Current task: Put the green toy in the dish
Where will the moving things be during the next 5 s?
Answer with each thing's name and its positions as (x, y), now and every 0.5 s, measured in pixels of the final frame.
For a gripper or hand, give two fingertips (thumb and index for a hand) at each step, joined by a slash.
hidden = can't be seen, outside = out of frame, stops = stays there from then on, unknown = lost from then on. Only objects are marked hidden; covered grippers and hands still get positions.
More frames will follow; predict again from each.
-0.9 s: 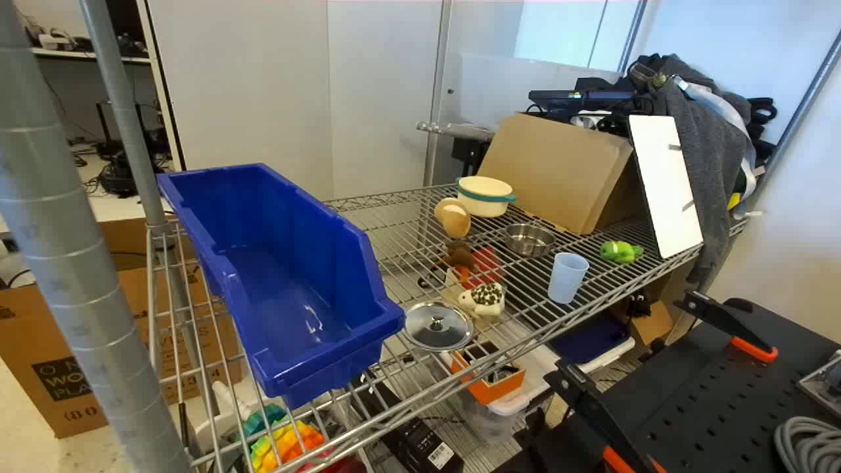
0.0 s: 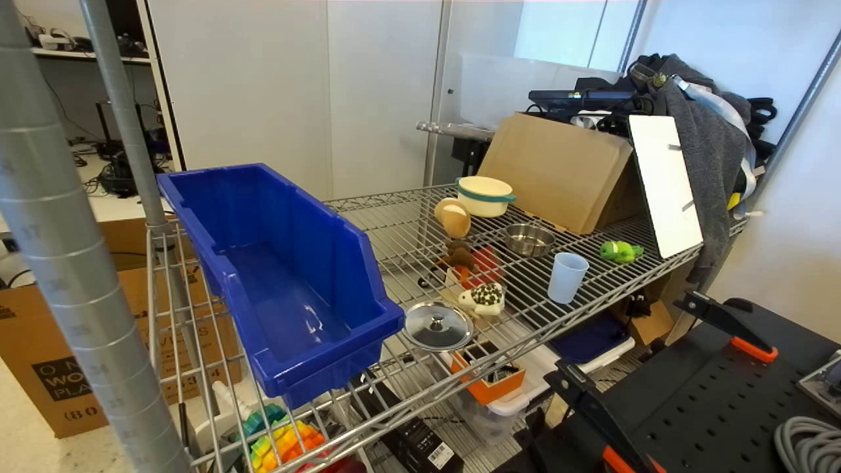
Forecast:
green toy: (620, 251) (620, 251) (620, 251) (620, 251) (620, 251) (620, 251) (618, 251) (598, 215) (539, 144) (505, 153) (504, 177)
gripper: outside outside (683, 110)/(647, 120) (641, 185)/(605, 192) (637, 219)/(600, 227) (636, 242)/(598, 250) (624, 258)/(604, 262) (597, 221)/(587, 222) (537, 148)/(528, 147) (504, 161)/(495, 160) (504, 186)/(495, 185)

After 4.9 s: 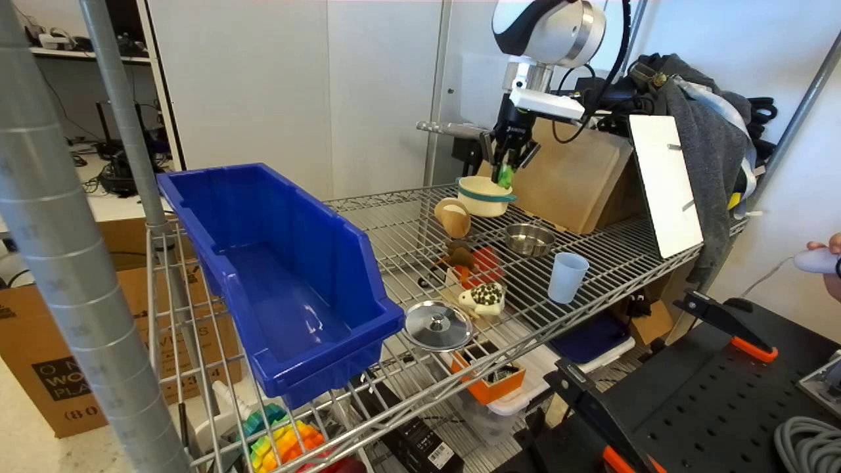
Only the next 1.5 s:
green toy: (505, 176) (497, 183) (493, 187) (488, 190)
human hand: (834, 248)/(808, 244) (809, 243)/(777, 239) (801, 233)/(772, 228) (795, 222)/(769, 217)

